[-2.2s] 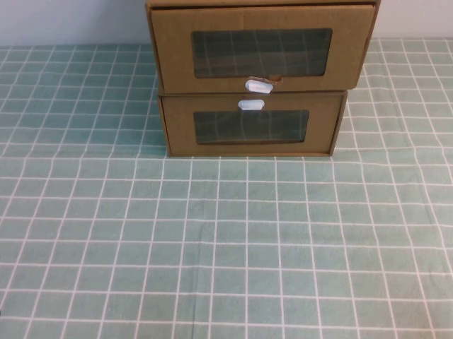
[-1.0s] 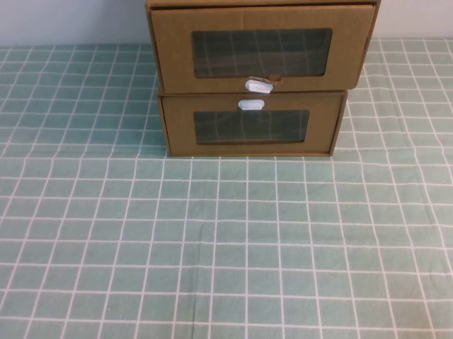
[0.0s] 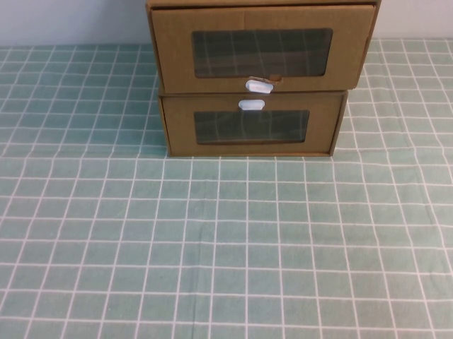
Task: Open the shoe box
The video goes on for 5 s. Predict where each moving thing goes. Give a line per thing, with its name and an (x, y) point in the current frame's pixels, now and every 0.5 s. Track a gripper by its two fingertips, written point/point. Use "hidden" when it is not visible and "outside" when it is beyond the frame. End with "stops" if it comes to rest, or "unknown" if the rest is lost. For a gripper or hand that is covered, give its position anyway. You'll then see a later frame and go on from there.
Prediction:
brown cardboard shoe box drawer: (263, 49) (263, 49) (263, 49) (262, 49) (262, 50) (261, 50) (262, 52) (266, 55) (267, 60) stops
left gripper: outside outside outside outside outside outside outside (222, 2)/(216, 0) (237, 4)/(232, 0) (248, 5)/(243, 1) (248, 7)/(243, 1)
right gripper: outside outside outside outside outside outside (291, 66)/(310, 65) (272, 114)/(293, 112) (275, 100)/(294, 100) (275, 90)/(293, 92) (270, 79)/(286, 82)

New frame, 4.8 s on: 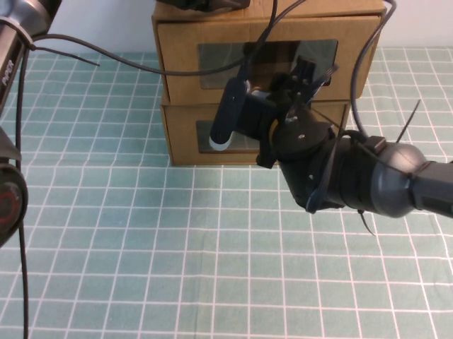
brown cardboard shoe box drawer: (268, 60) (266, 59) (266, 59) (267, 64) (268, 85) (267, 101) (265, 114) stops
left gripper: (248, 6)/(243, 1) (248, 8)/(243, 1) (248, 8)/(243, 1) (244, 3)/(238, 0) (243, 1)/(236, 0) (243, 1)/(236, 0) (243, 1)/(236, 0) outside outside outside (53, 230)/(46, 219)
right gripper: (274, 78)/(291, 82) (263, 81)/(277, 82) (263, 82)/(277, 83) (262, 101)/(274, 101) (262, 153)/(273, 153) (259, 183)/(271, 182) (256, 205)/(268, 204) (243, 205)/(260, 194) (331, 113)/(347, 112) outside outside

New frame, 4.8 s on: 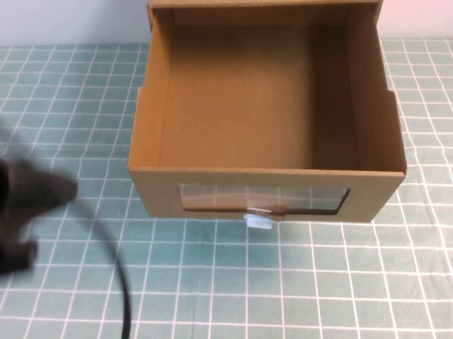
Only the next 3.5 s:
left gripper: (76, 191)/(71, 181) (18, 288)/(7, 278) (23, 300)/(12, 290) outside (19, 307)/(8, 304) (19, 310)/(8, 307) stops

